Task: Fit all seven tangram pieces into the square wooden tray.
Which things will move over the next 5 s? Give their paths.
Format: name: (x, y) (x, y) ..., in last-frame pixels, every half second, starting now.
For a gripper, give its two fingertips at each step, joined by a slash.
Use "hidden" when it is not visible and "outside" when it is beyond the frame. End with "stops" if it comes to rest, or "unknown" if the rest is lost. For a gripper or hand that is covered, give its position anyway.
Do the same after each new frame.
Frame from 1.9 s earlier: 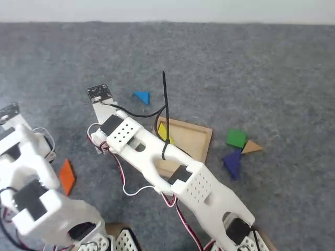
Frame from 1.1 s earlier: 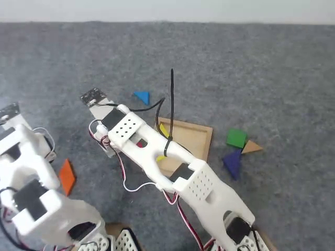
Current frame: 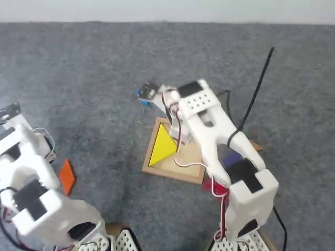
large red triangle: (219, 189) (229, 197) (229, 197) (229, 197) (229, 194) (228, 190) (231, 182) (233, 176) hidden hidden (237, 174)
purple triangle: (233, 163) (233, 163) (233, 163) (233, 163) (233, 160) (233, 158) (234, 155) hidden (237, 152) (237, 152) hidden
right gripper: (195, 139)/(198, 134) (233, 123)/(239, 117) (251, 184)/(254, 172) (237, 203)/(236, 180) (237, 200)/(235, 177) (237, 198)/(234, 175) (239, 188)/(240, 164) (243, 183)/(246, 156) (246, 190)/(245, 168) (244, 191)/(243, 170) (244, 184)/(245, 162)

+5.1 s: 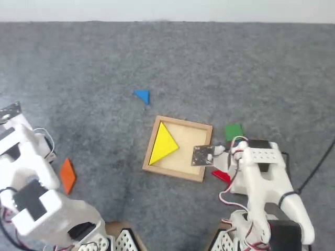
large red triangle: (237, 174) (236, 174) (236, 174) (236, 173) (236, 172) (236, 172) (236, 170) (240, 166) stops
left gripper: (46, 157)/(41, 160) (46, 157)/(41, 160) (46, 157)/(41, 160) (46, 157)/(41, 160) (46, 157)/(41, 160) (46, 157)/(41, 160) (46, 157)/(41, 160) (46, 157)/(41, 160) (55, 153)/(49, 156) (100, 138)/(93, 138) (135, 132)/(128, 131)
right gripper: (244, 182)/(245, 160) (245, 181)/(247, 159) (248, 182)/(249, 160) (245, 182)/(246, 160) (245, 180)/(249, 158) (242, 180)/(246, 158) (241, 177)/(246, 155) (244, 173)/(249, 152) (251, 173)/(256, 152) (266, 169)/(279, 152) (259, 170)/(273, 153)

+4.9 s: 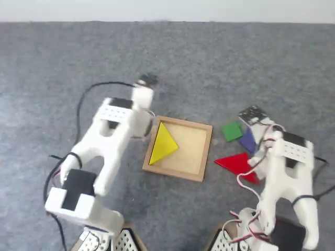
large red triangle: (240, 166) (240, 166) (240, 166) (235, 163) (234, 161) (234, 161) (233, 159) (233, 160) (234, 159) (234, 156) (234, 153)
left gripper: (138, 131)/(132, 130) (120, 136)/(114, 135) (133, 145)/(127, 143) stops
right gripper: (264, 170)/(277, 153) (239, 170)/(253, 154) (240, 176)/(252, 156) (233, 172)/(247, 153) (233, 172)/(244, 152) (234, 171)/(241, 150) (234, 170)/(239, 149) (234, 170)/(238, 149) (235, 169)/(239, 148) (235, 166)/(241, 146) (236, 162)/(242, 143)

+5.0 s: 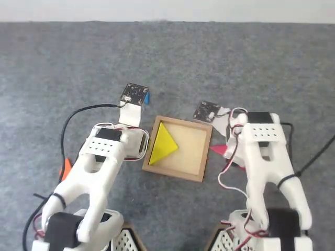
large red triangle: (234, 153) (214, 148) (194, 144) (174, 139) (171, 139) (169, 140) (174, 138) (179, 136) (184, 134) (186, 135) (188, 135)
left gripper: (132, 146)/(126, 144) (122, 145)/(116, 144) (112, 144)/(106, 144) (103, 143)/(96, 144) (88, 145)/(82, 146) (75, 150)/(69, 152) stops
right gripper: (236, 162)/(242, 143) (214, 153)/(224, 140) (191, 144)/(205, 138) (169, 135)/(186, 135) (176, 136)/(188, 126) (176, 154)/(172, 134) (176, 150)/(178, 132) (176, 145)/(183, 130) (175, 141)/(188, 128) (179, 131)/(193, 118) (192, 133)/(203, 120)

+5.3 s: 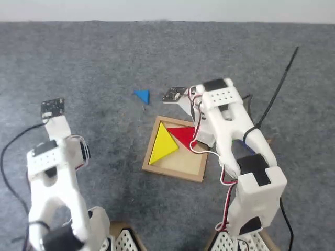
large red triangle: (188, 135) (181, 130) (181, 128) (188, 132) (186, 134) (186, 134) (182, 133) stops
left gripper: (76, 154)/(70, 156) (76, 165)/(70, 167) (76, 165)/(70, 167) (76, 165)/(70, 167) (76, 165)/(70, 167) (76, 166)/(70, 167) (76, 166)/(70, 167) (76, 166)/(70, 167) (77, 167)/(71, 168) (78, 168)/(72, 170) (79, 170)/(73, 171)
right gripper: (208, 146)/(215, 132) (193, 143)/(200, 133) (194, 134)/(200, 127) (193, 133)/(200, 127) (182, 139)/(188, 133) (204, 136)/(210, 130) (193, 137)/(199, 131) (193, 129)/(199, 124) (226, 144)/(233, 137) (247, 150)/(256, 142) (252, 150)/(264, 140)

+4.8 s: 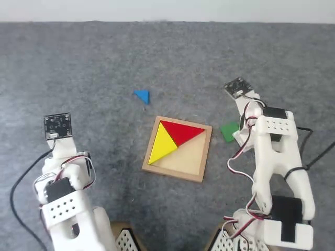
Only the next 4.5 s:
purple triangle: hidden (250, 140) (250, 141) (250, 142) (251, 141) (246, 141) (219, 145) (192, 150) hidden (192, 150)
right gripper: (248, 147)/(259, 138) (258, 154)/(271, 143) (250, 147)/(265, 140) (242, 141)/(259, 136) (245, 138)/(257, 135) (242, 136)/(251, 134) (215, 139)/(224, 137) (188, 141)/(196, 140) (169, 141)/(183, 138) (174, 125)/(189, 120)

